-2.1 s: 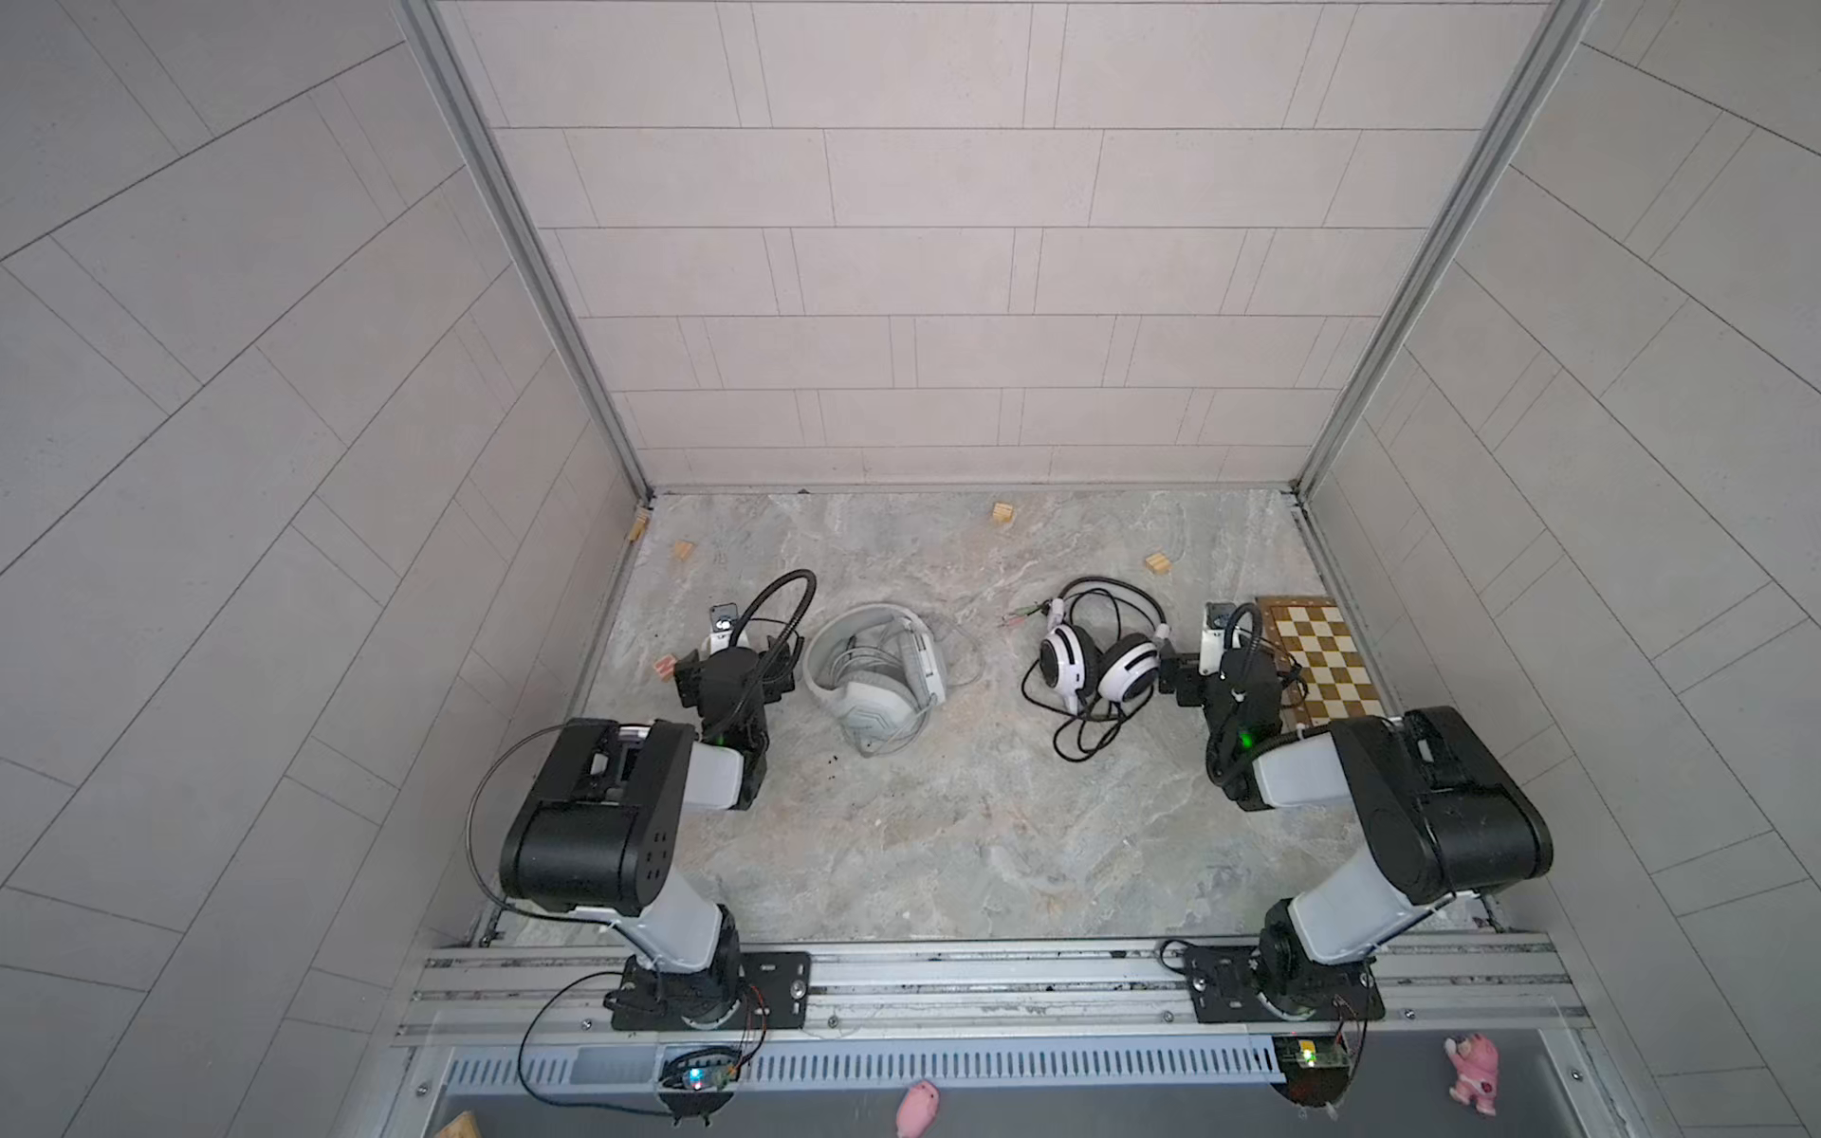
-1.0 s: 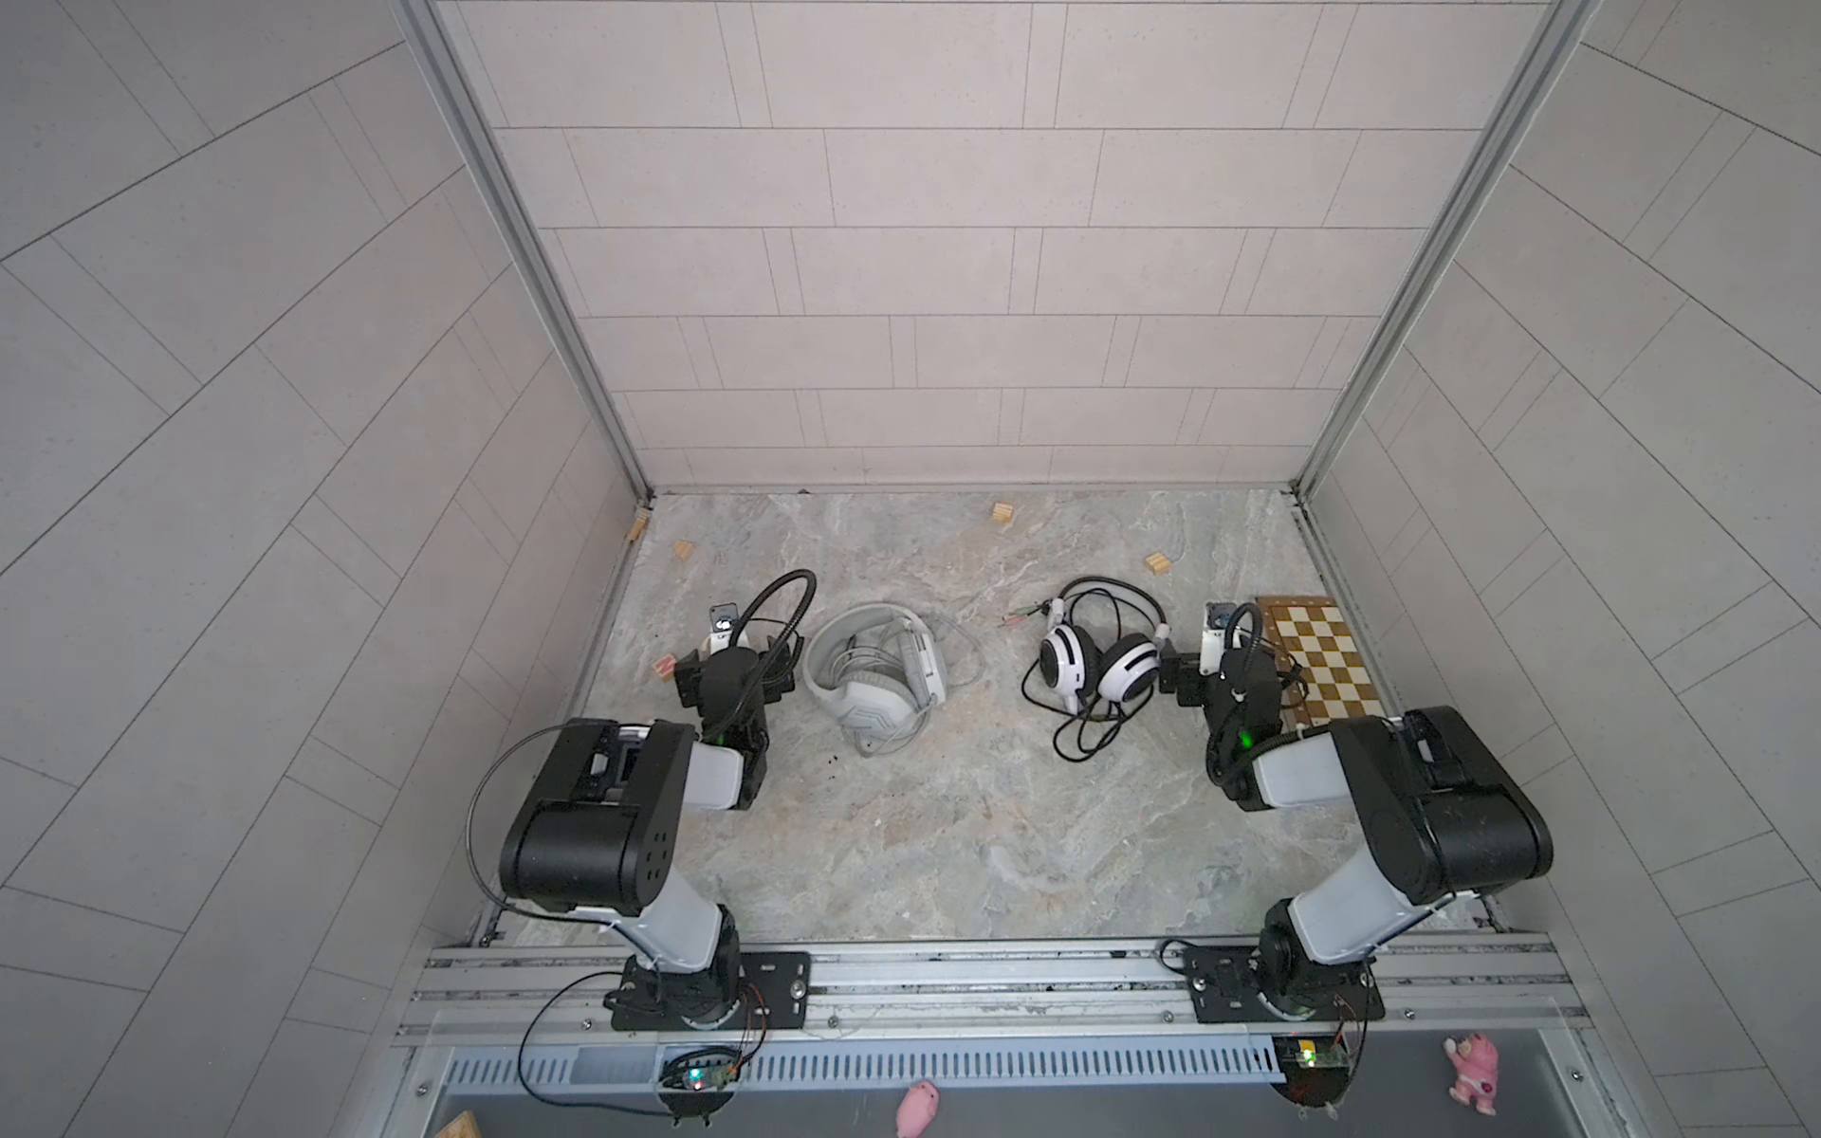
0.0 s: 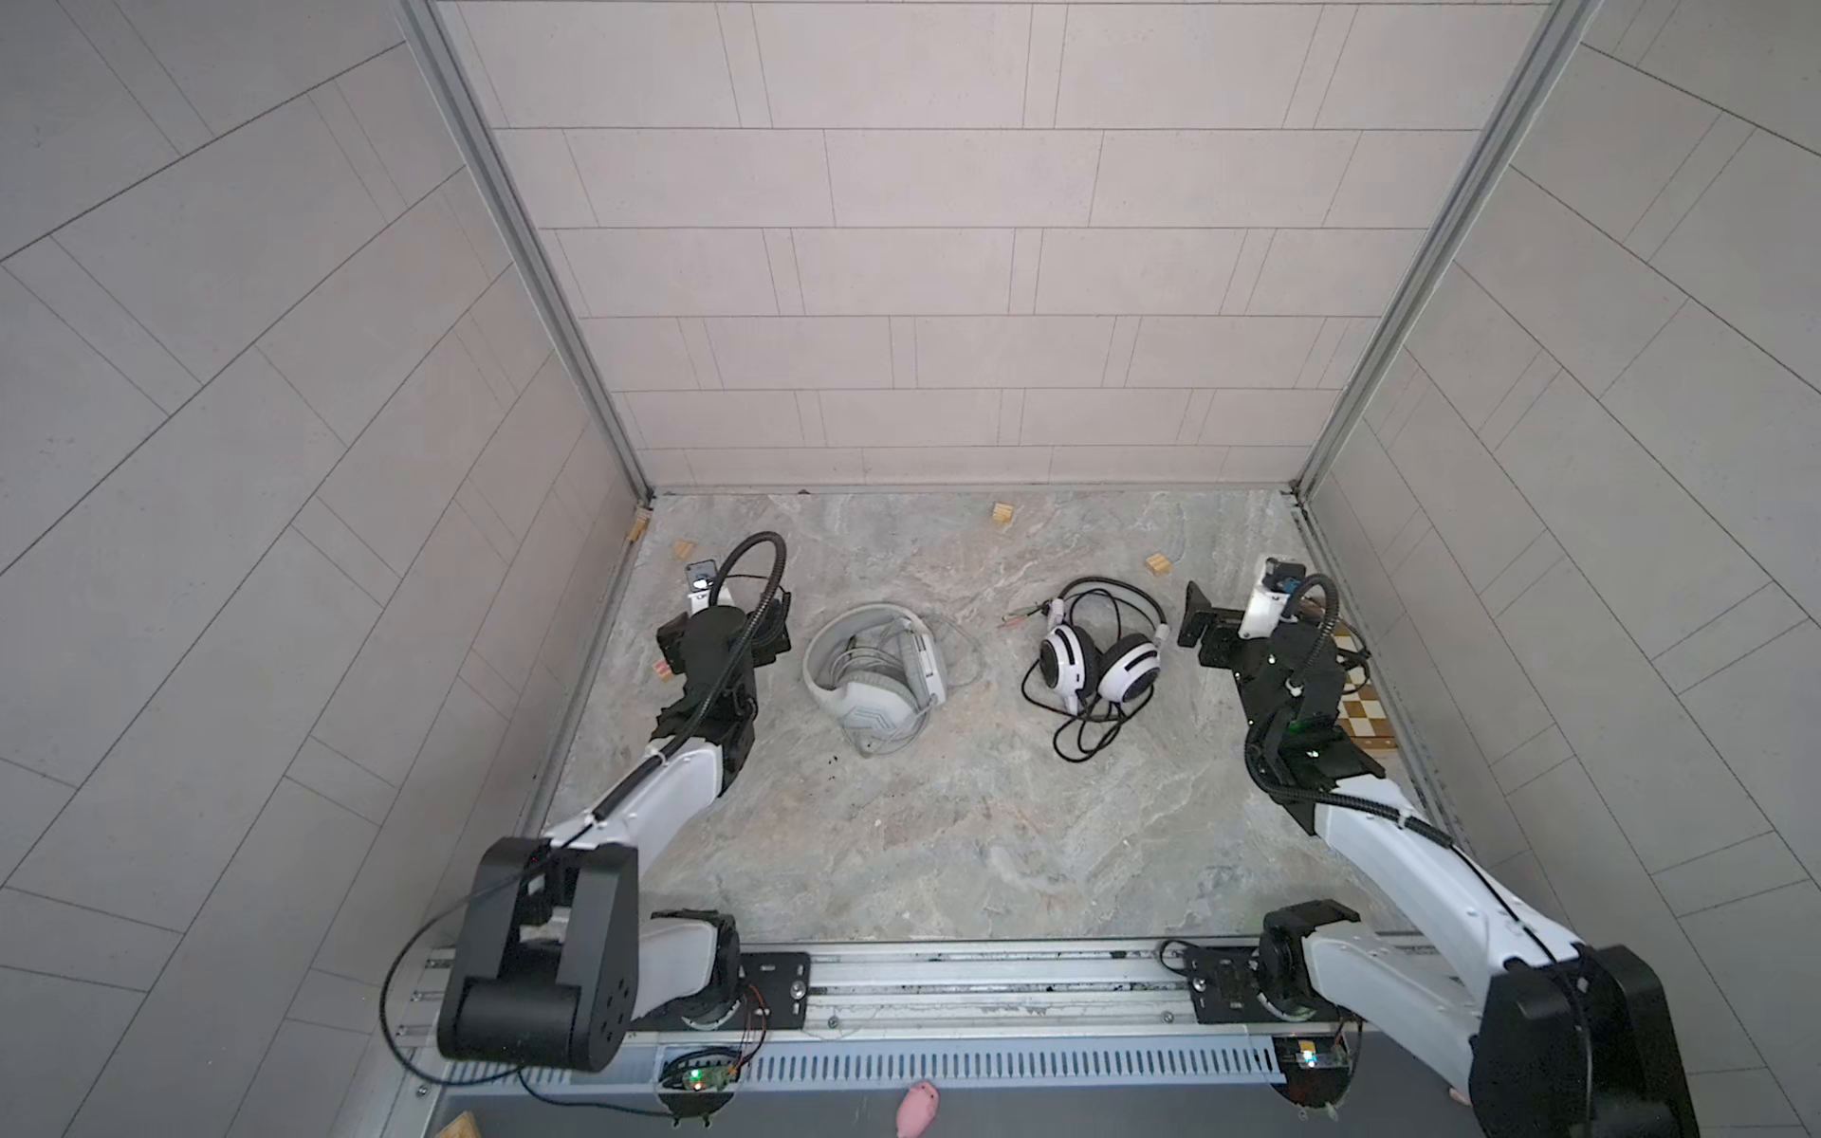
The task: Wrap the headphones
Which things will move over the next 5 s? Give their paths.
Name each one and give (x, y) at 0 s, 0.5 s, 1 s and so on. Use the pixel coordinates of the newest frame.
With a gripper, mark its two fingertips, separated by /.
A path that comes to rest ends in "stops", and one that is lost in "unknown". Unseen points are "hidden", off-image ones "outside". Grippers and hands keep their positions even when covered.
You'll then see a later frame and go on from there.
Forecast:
white headphones with cable: (876, 677) (876, 677) (876, 677) (885, 683) (932, 650) (951, 626) (952, 632) (945, 656) (934, 670) (919, 672) (893, 620)
left gripper: (768, 606)/(791, 595) (797, 680)/(797, 652) (808, 697)/(800, 663) (819, 688)/(811, 652) (841, 679)/(849, 637) (866, 670)/(883, 621) (885, 665)/(902, 620) (898, 663)/(913, 628) (881, 670)/(897, 643) (856, 665)/(872, 648) (810, 635)/(823, 618)
right gripper: (1181, 634)/(1192, 586) (990, 646)/(976, 609) (899, 671)/(922, 654) (928, 683)/(950, 666) (992, 680)/(993, 652) (1012, 672)/(1009, 641) (1013, 671)/(1006, 638) (1008, 674)/(994, 640) (1004, 679)/(982, 638) (1009, 682)/(974, 636) (1029, 665)/(993, 614)

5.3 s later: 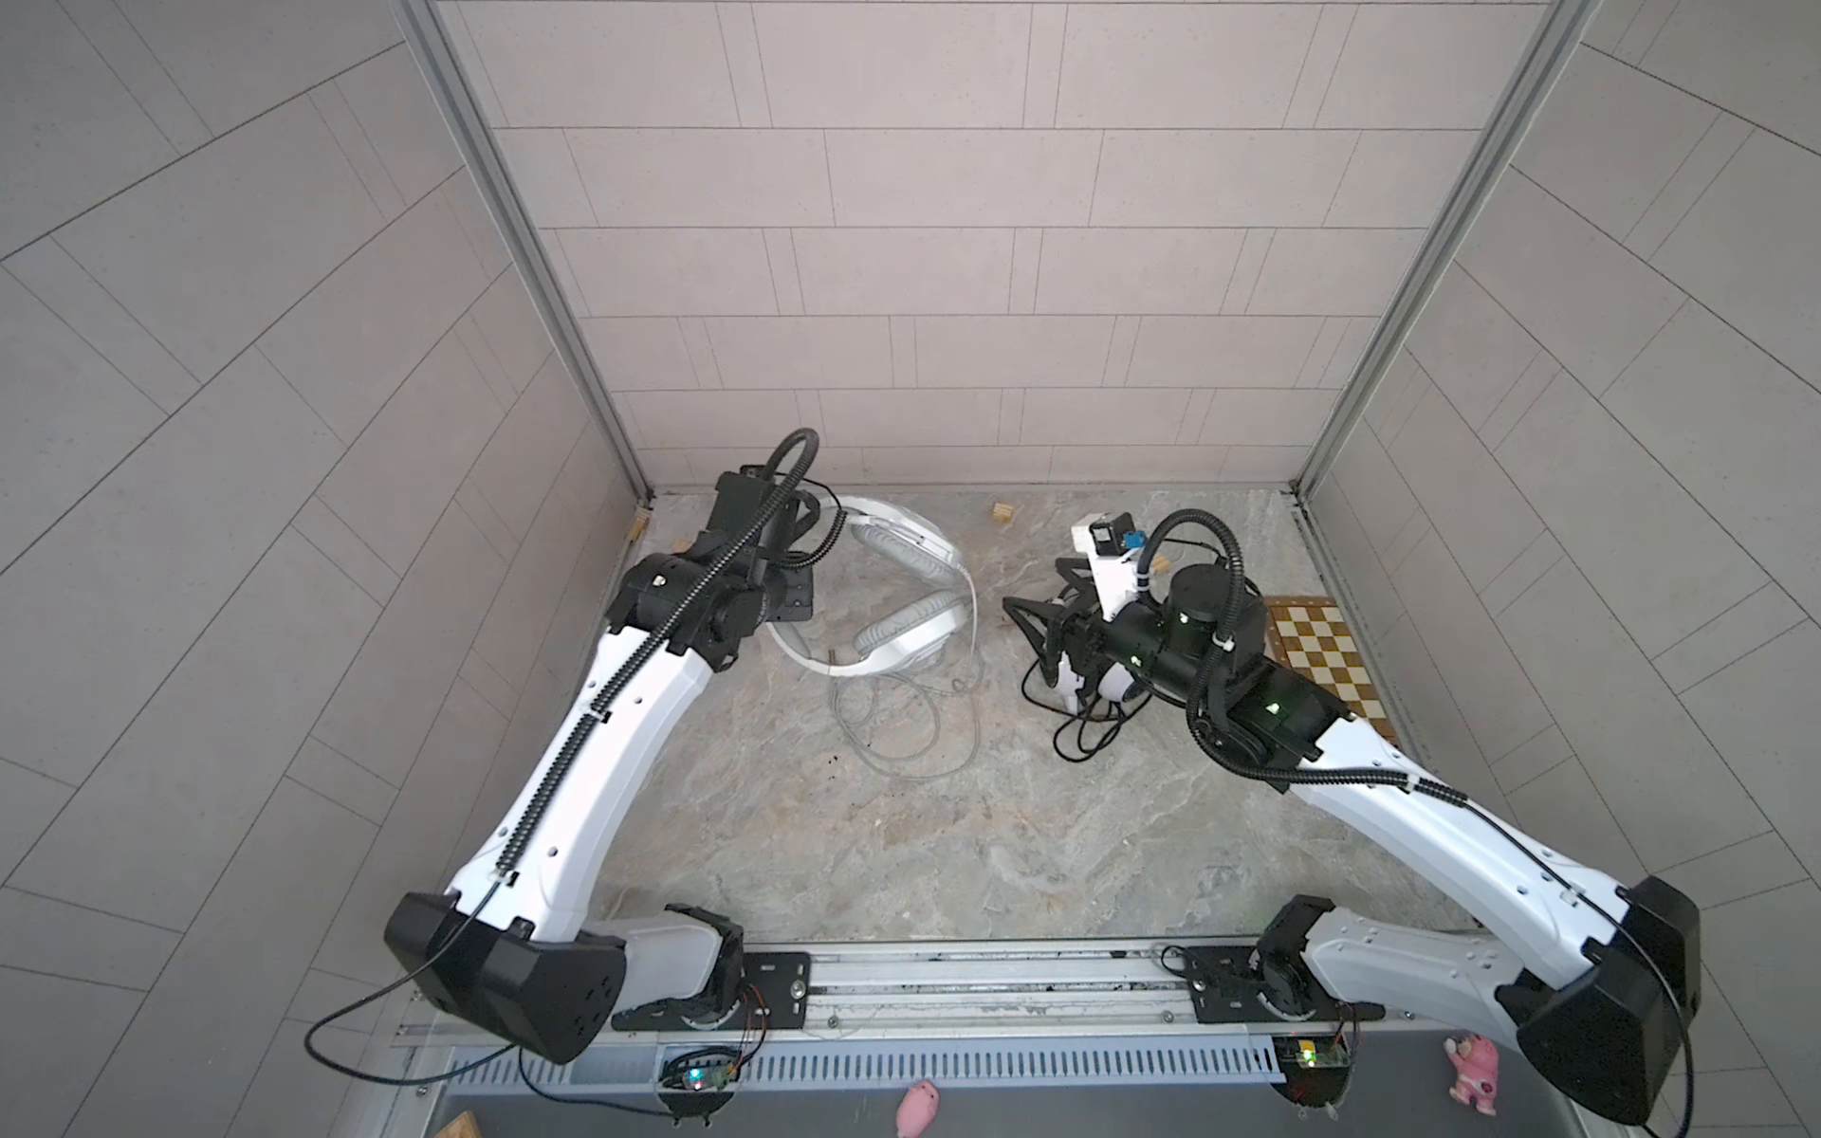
white headphones with cable: (876, 589) (862, 532) (848, 484) (830, 462) (806, 459) (791, 452) (796, 471) (824, 443) (847, 435) (864, 442) (887, 467)
left gripper: (782, 617)/(794, 600) (766, 573)/(776, 552) (755, 536)/(762, 513) (745, 521)/(750, 499) (731, 523)/(735, 500) (728, 518)/(731, 495) (736, 539)/(736, 516) (773, 518)/(778, 496) (808, 510)/(816, 489) (833, 513)/(842, 493) (852, 534)/(860, 514)
right gripper: (1041, 654)/(1004, 600) (986, 645)/(992, 604) (951, 640)/(981, 607) (942, 643)/(971, 612) (930, 649)/(958, 620) (913, 660)/(936, 643) (937, 627)/(946, 615) (910, 634)/(916, 622) (959, 624)/(965, 612) (959, 615)/(965, 606) (948, 624)/(953, 615)

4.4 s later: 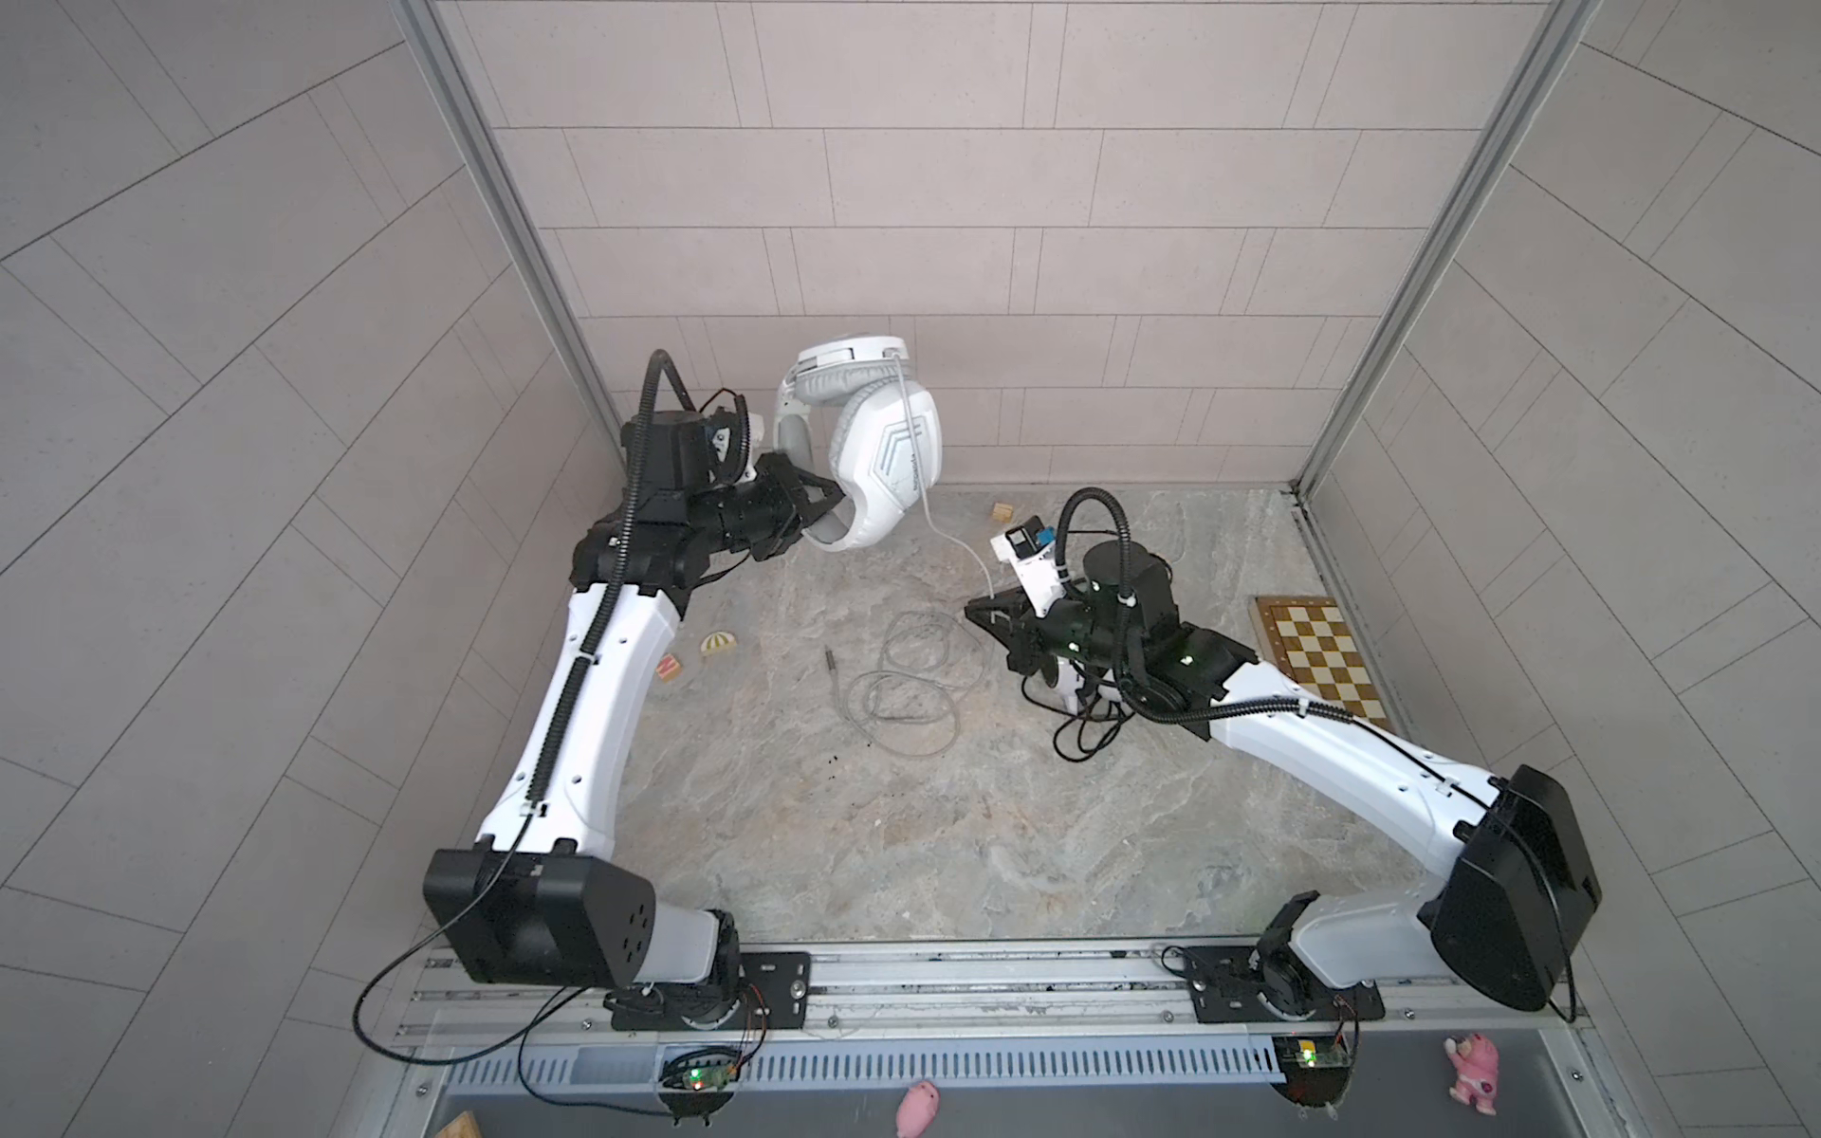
white headphones with cable: (862, 441) (874, 447) (942, 546) (970, 606) (967, 545) (940, 469) (932, 471) (931, 491) (937, 565) (951, 687) (951, 719)
left gripper: (831, 512)/(839, 492) (842, 518)/(851, 498) (893, 597)/(896, 578) (915, 628)/(925, 606) (919, 568)/(924, 543) (899, 509)/(899, 483) (879, 515)/(880, 490) (861, 536)/(864, 513) (869, 592)/(875, 571) (886, 681)/(900, 663) (863, 712)/(880, 698)
right gripper: (965, 612)/(970, 603) (936, 626)/(942, 617) (993, 617)/(999, 606) (1031, 629)/(1037, 618) (991, 645)/(996, 634) (954, 619)/(959, 610) (983, 630)/(989, 621) (1026, 652)/(1034, 644) (1058, 628)/(1066, 619) (1050, 545)/(1056, 533) (1019, 513)/(1025, 502)

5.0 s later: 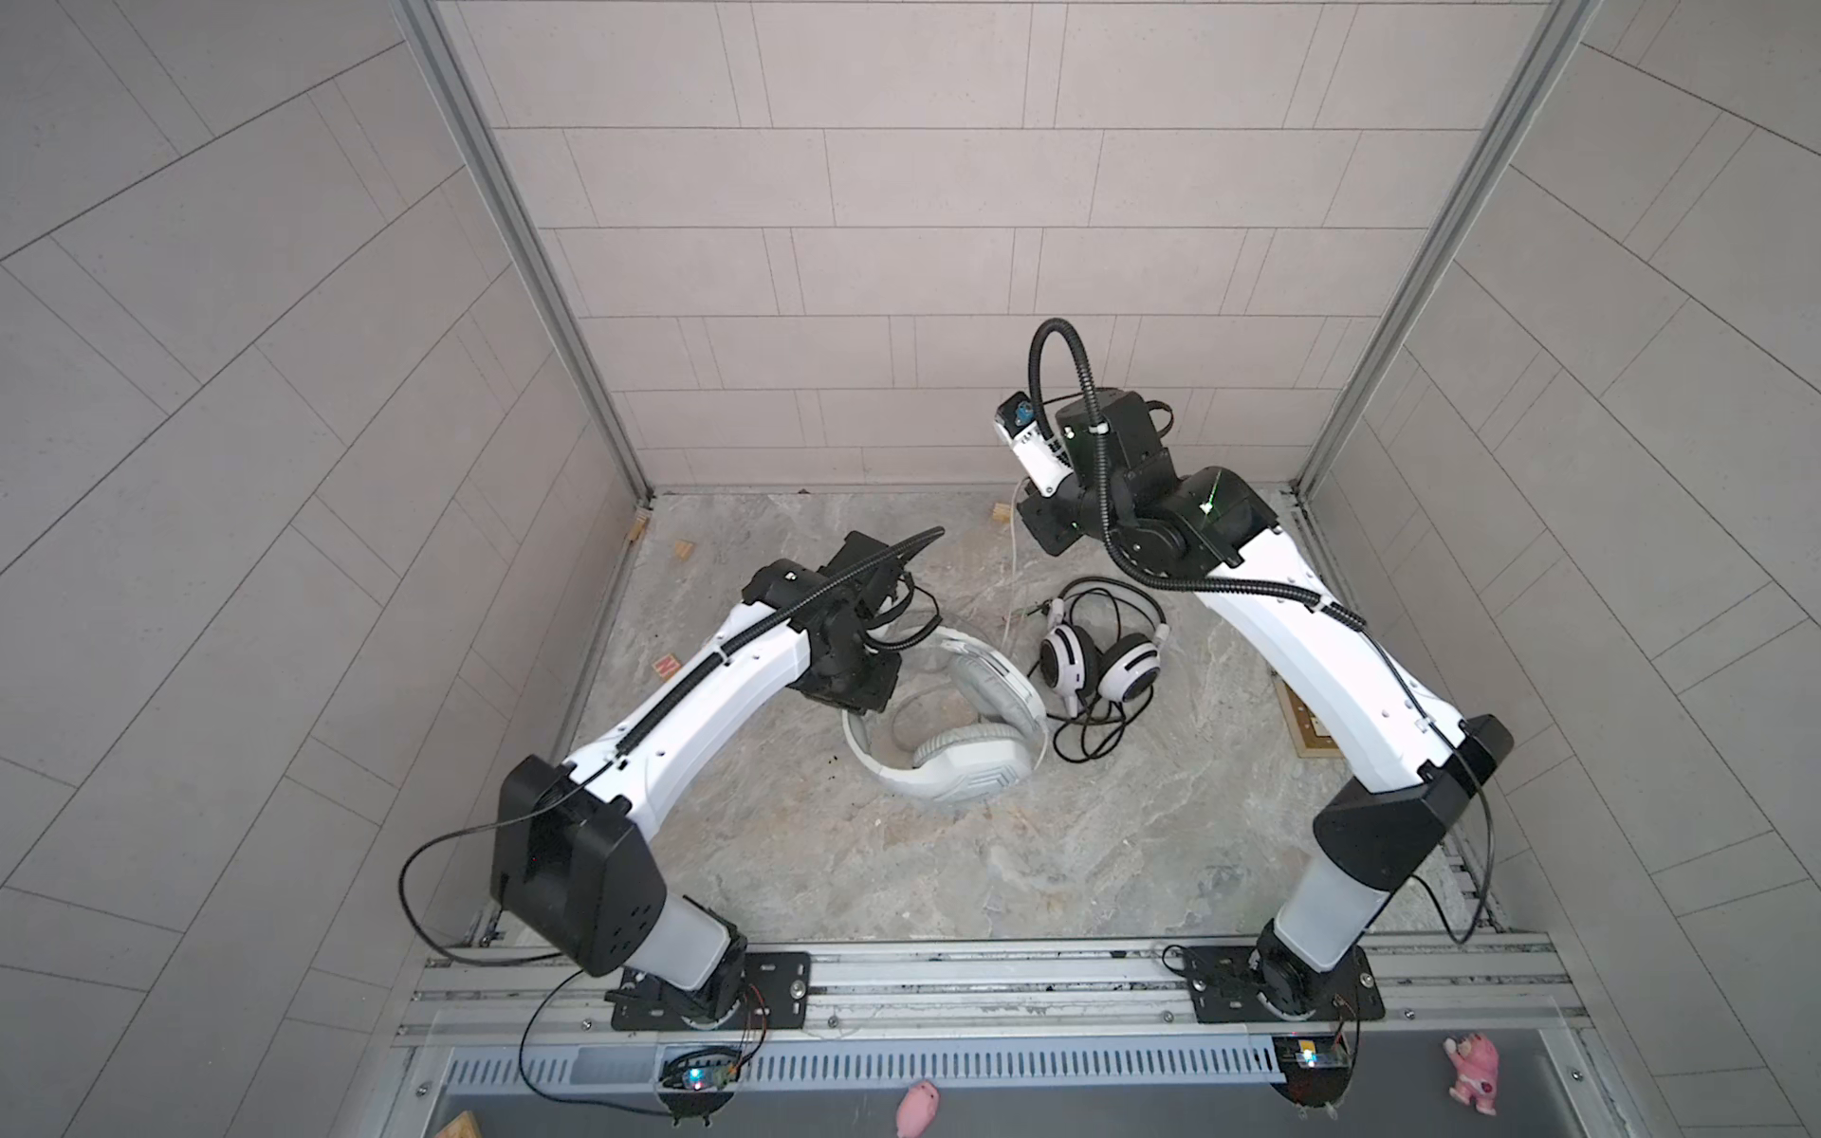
white headphones with cable: (950, 717) (925, 670) (933, 675) (974, 718) (978, 696) (953, 641) (908, 600) (863, 559) (835, 533) (895, 582) (912, 608)
left gripper: (862, 711)/(879, 697) (843, 686)/(858, 669) (848, 702)/(860, 685) (884, 739)/(897, 722) (898, 725)/(911, 707) (885, 688)/(897, 668) (846, 657)/(856, 637) (806, 626)/(815, 606) (780, 606)/(789, 586) (829, 647)/(841, 627) (849, 669)/(860, 649)
right gripper: (1019, 515)/(1024, 504) (982, 592)/(988, 580) (989, 568)/(995, 557) (976, 524)/(982, 513) (967, 545)/(973, 533) (979, 585)/(985, 574) (996, 638)/(1001, 626) (1012, 690)/(1018, 679) (1023, 716)/(1029, 704) (1008, 621)/(1014, 609) (981, 587)/(984, 575)

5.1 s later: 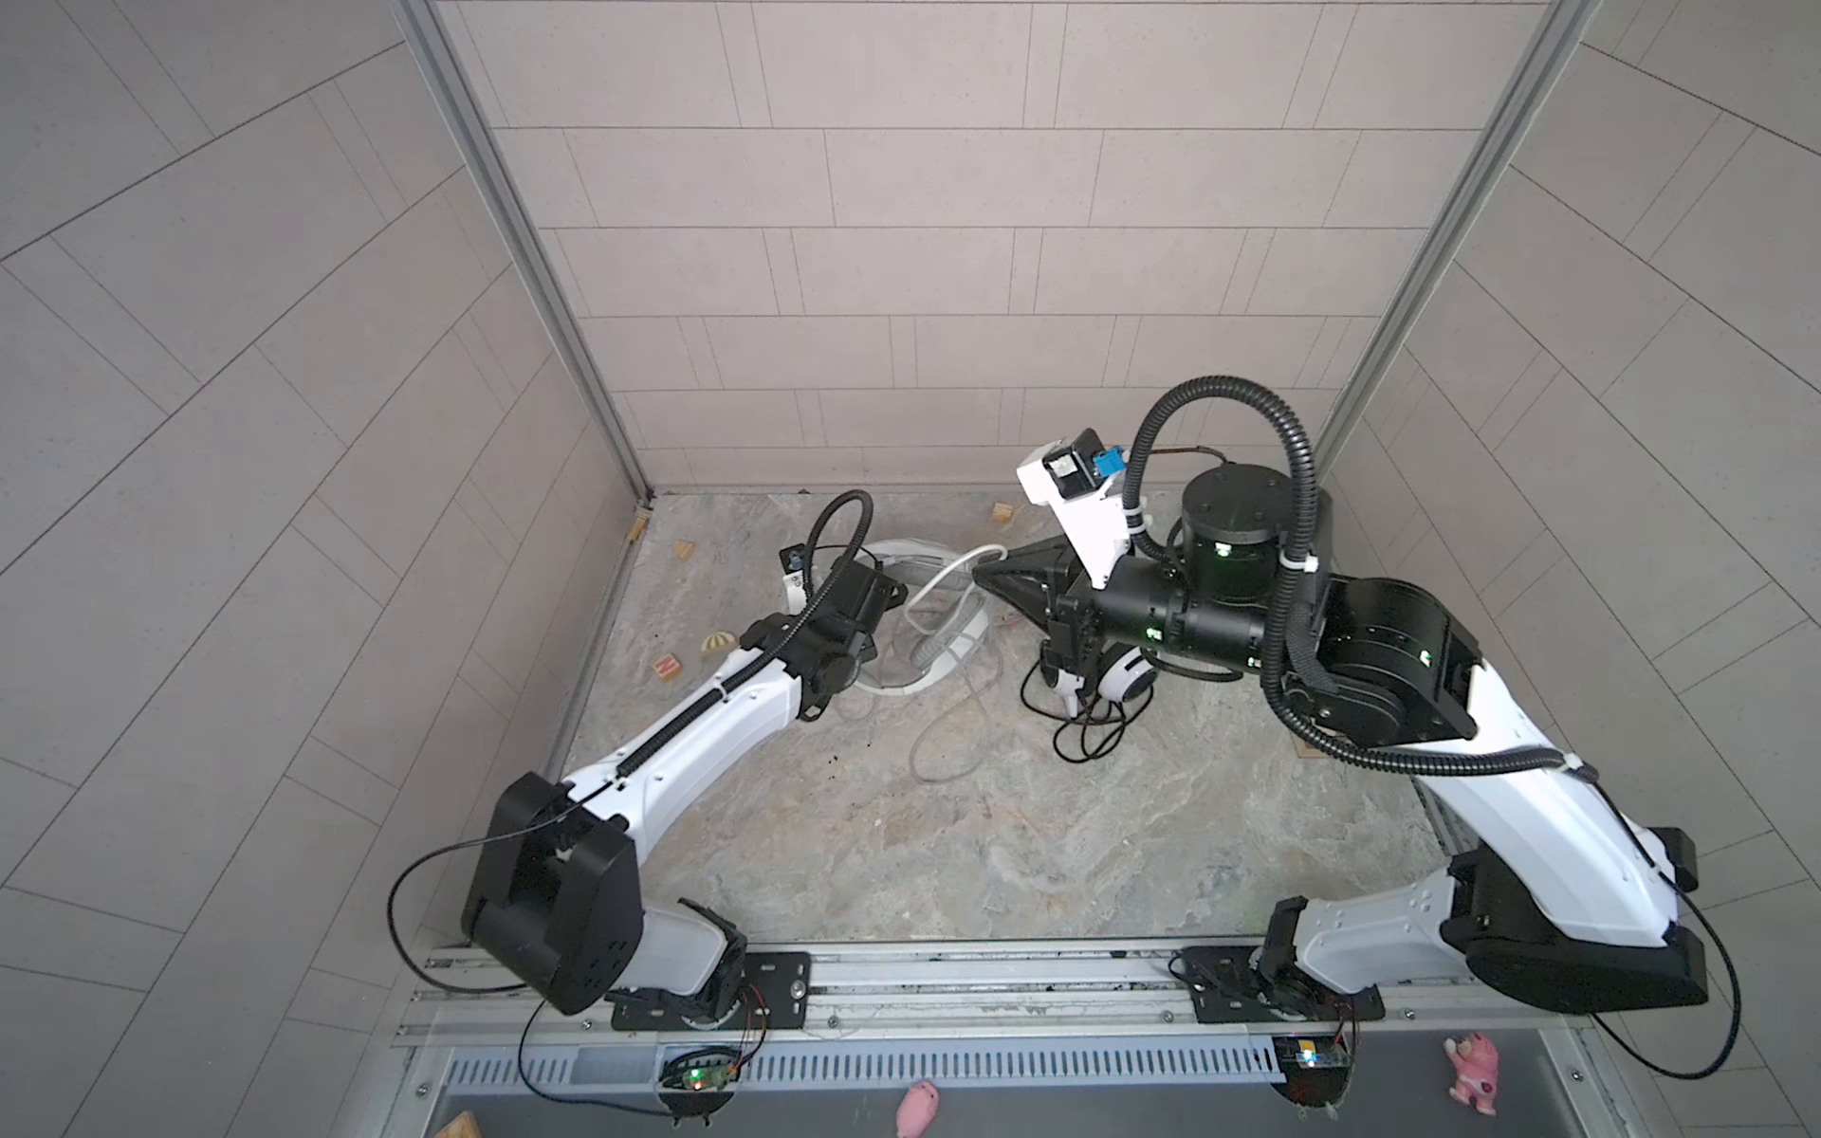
white headphones with cable: (916, 615) (916, 609) (936, 566) (913, 516) (902, 481) (907, 466) (903, 457) (888, 447) (874, 437) (898, 467) (952, 631)
left gripper: (854, 674)/(865, 654) (854, 669)/(865, 649) (868, 629)/(879, 609) (843, 584)/(851, 563) (829, 553)/(835, 530) (832, 540)/(837, 517) (833, 531)/(839, 508) (824, 525)/(833, 502) (818, 519)/(829, 497) (849, 531)/(860, 511) (891, 638)/(906, 618)
right gripper: (973, 578)/(976, 566) (933, 649)/(936, 640) (970, 711)/(976, 703) (1013, 724)/(1022, 712) (1006, 739)/(1029, 715) (939, 760)/(973, 722) (934, 759)/(950, 738) (943, 755)/(949, 746) (956, 754)/(962, 743) (980, 709)/(986, 700) (1035, 618)/(1040, 608)

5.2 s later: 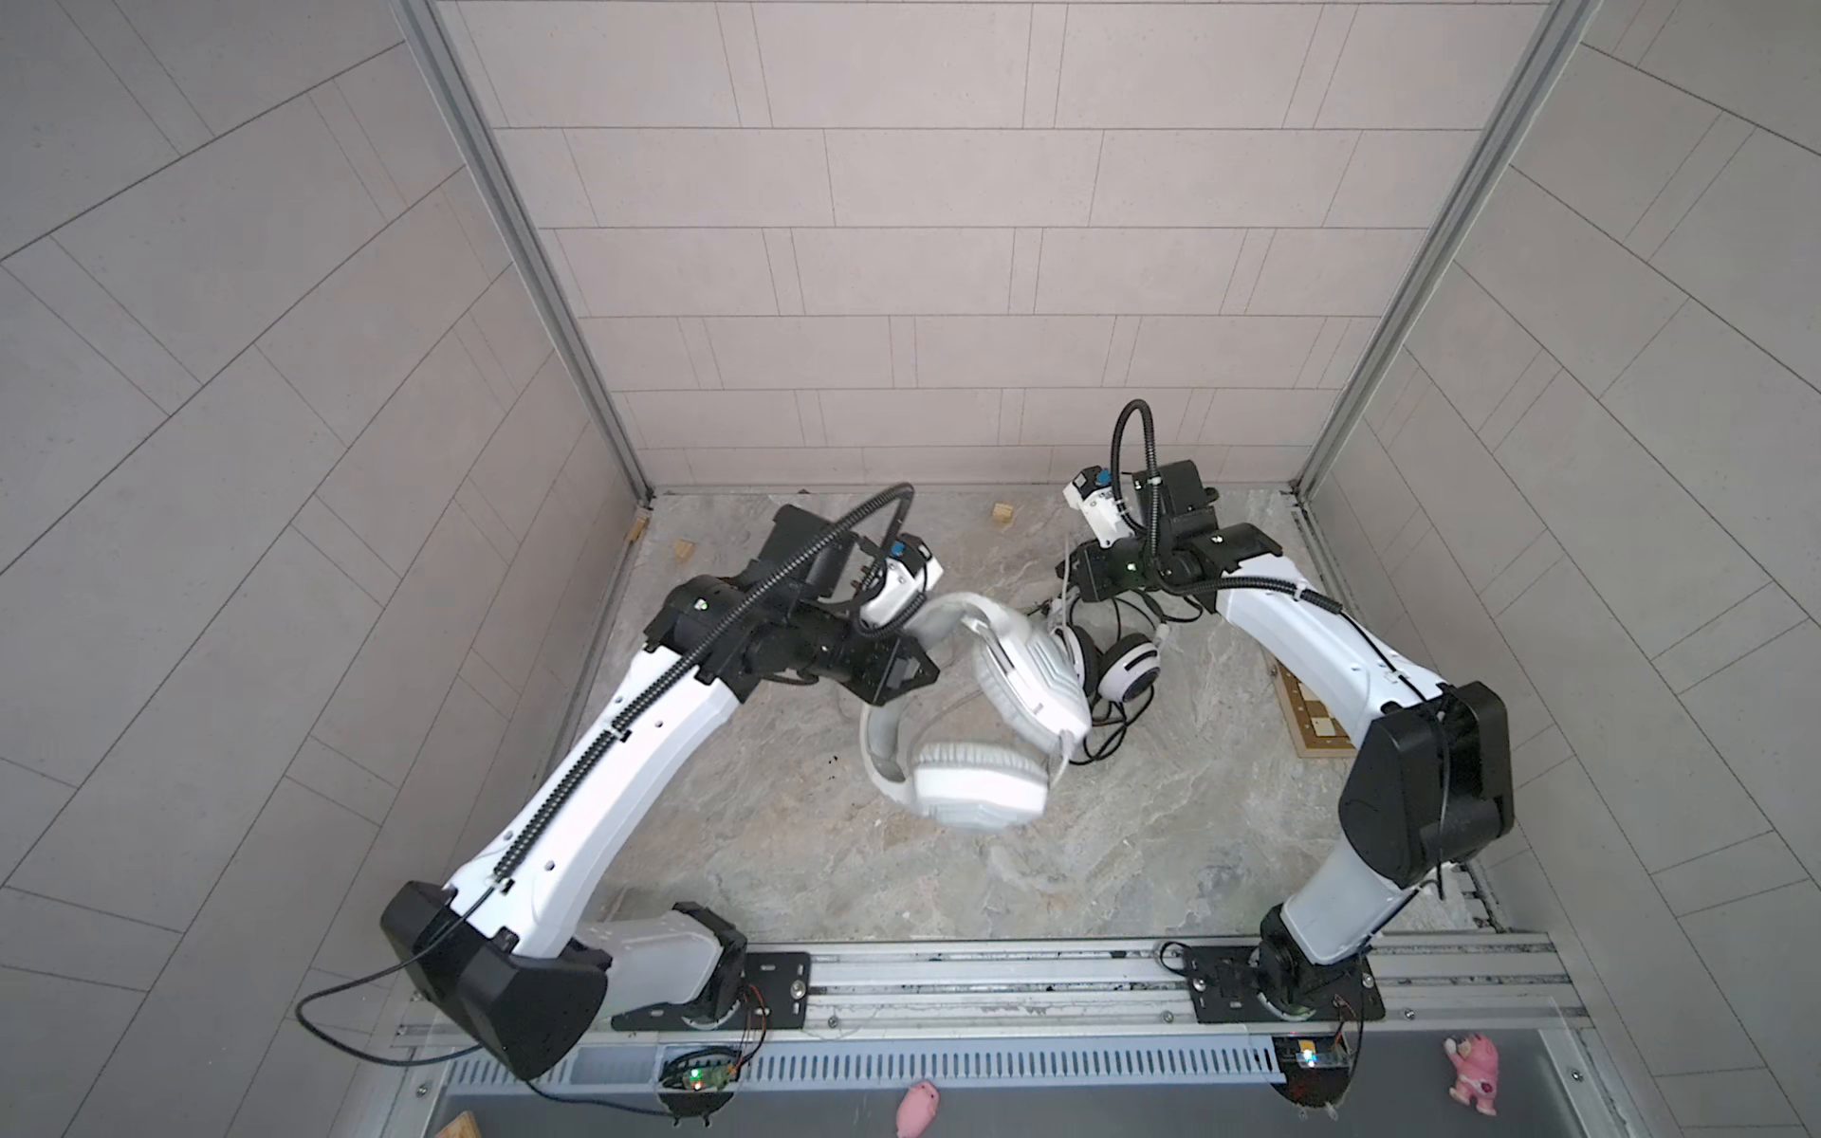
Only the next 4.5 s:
white headphones with cable: (979, 711) (993, 783) (991, 767) (964, 717) (940, 674) (923, 640) (929, 598) (930, 558) (920, 531) (928, 527)
left gripper: (910, 691)/(928, 671) (904, 753)/(924, 737) (915, 746)/(935, 735) (892, 716)/(910, 706) (862, 694)/(879, 681) (853, 680)/(870, 666) (858, 650)/(873, 633) (860, 623)/(873, 604) (859, 608)/(871, 588) (877, 603)/(888, 583)
right gripper: (1061, 575)/(1067, 563) (1059, 513)/(1064, 502) (1045, 504)/(1051, 493) (1028, 529)/(1034, 518) (1005, 587)/(1010, 576) (953, 669)/(959, 658) (936, 723)/(942, 711) (951, 727)/(956, 717) (970, 709)/(976, 701) (968, 671)/(974, 663)

